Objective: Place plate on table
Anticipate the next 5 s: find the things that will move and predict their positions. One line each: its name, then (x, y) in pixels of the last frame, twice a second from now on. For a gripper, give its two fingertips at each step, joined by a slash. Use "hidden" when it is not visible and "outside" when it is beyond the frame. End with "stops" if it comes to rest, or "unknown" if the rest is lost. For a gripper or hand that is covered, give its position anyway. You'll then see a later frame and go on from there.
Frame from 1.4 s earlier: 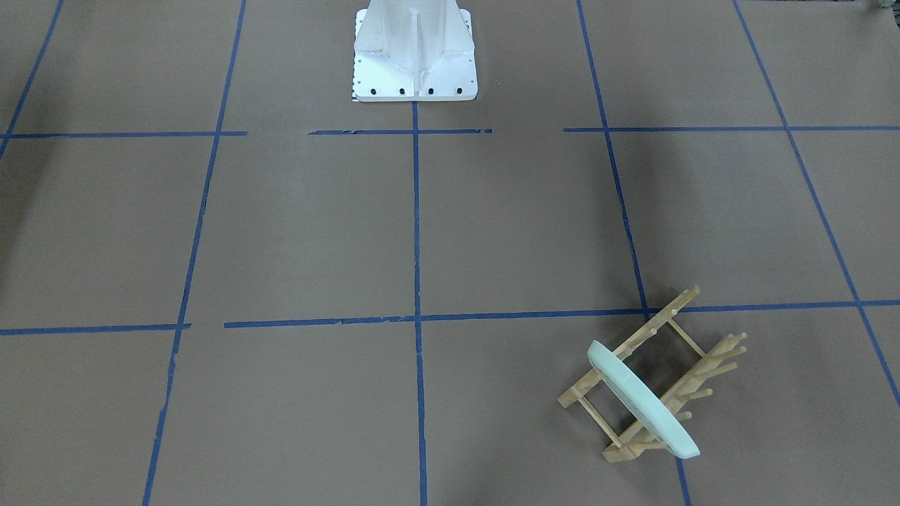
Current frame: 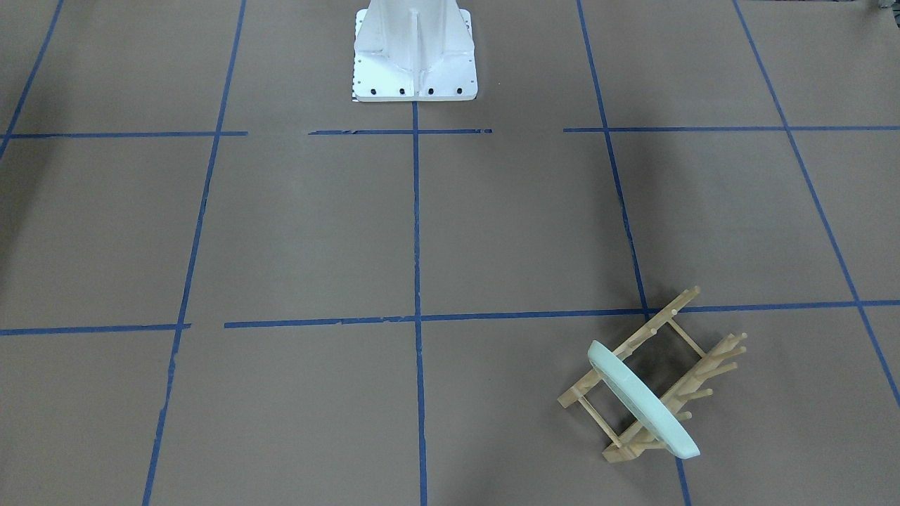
pale green plate: (643, 399) (643, 399) (643, 399) (643, 399) (643, 399) (643, 399) (643, 399) (659, 404) (675, 370) (671, 306) (590, 243)
robot's left gripper: outside outside/(879, 242) (813, 353)/(783, 357) (721, 407)/(710, 426) (684, 403)/(671, 421) (673, 407)/(662, 421) (663, 408)/(653, 420) (655, 414)/(653, 416) (699, 386)/(699, 386) (672, 284)/(671, 284) (533, 241)/(532, 241)

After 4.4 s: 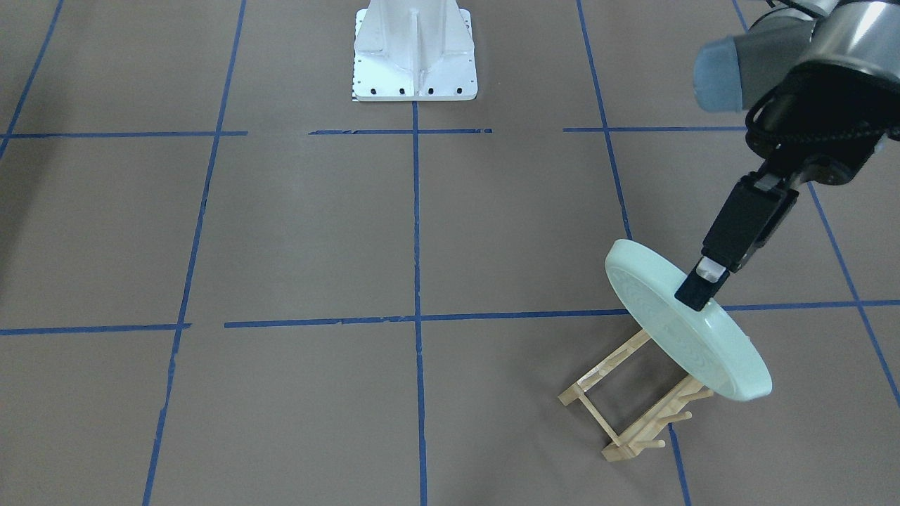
pale green plate: (688, 319) (607, 256) (531, 196) (521, 184) stops
robot's left gripper: (688, 305)/(688, 305) (553, 248)/(552, 248) (497, 222)/(496, 223) (488, 218)/(488, 219) (538, 215)/(510, 238) (772, 242)/(706, 263) outside outside outside outside outside

